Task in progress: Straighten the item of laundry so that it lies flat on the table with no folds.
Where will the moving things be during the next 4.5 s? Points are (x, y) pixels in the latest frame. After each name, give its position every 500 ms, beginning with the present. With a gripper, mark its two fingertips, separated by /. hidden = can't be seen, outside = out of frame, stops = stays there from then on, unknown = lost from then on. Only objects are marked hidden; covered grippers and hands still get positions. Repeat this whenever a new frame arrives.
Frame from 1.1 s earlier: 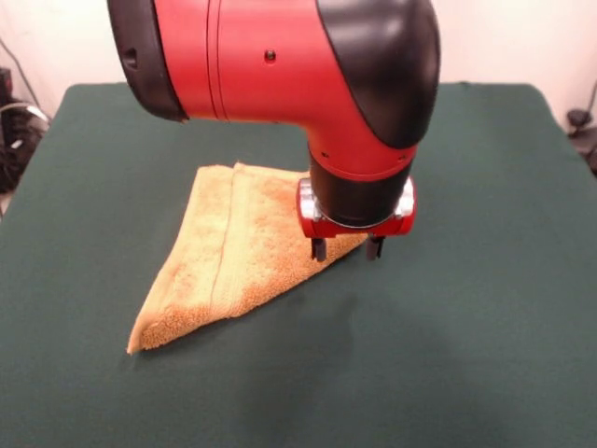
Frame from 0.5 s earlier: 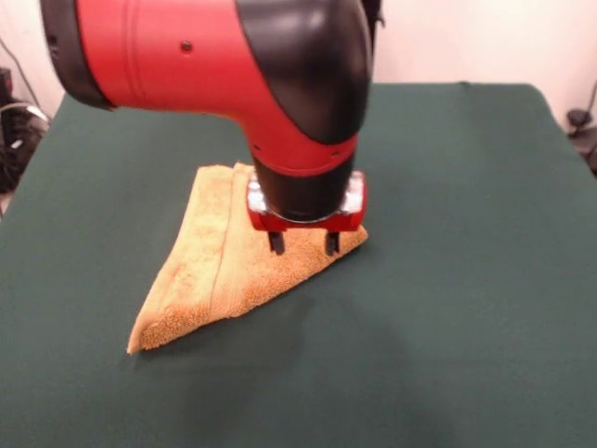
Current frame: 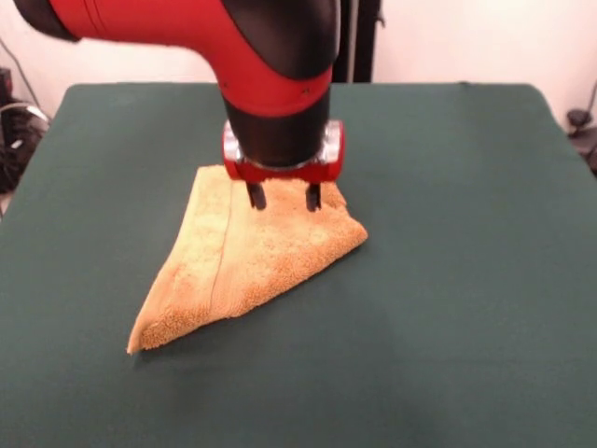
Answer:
gripper: (306, 212)/(266, 210) (313, 177)/(272, 175) (338, 175)/(297, 175) (361, 175)/(320, 176) (362, 177)/(322, 177) (363, 197)/(324, 197) (363, 205)/(326, 206) (365, 213)/(329, 214) (364, 225)/(329, 226) (361, 226)/(327, 228)

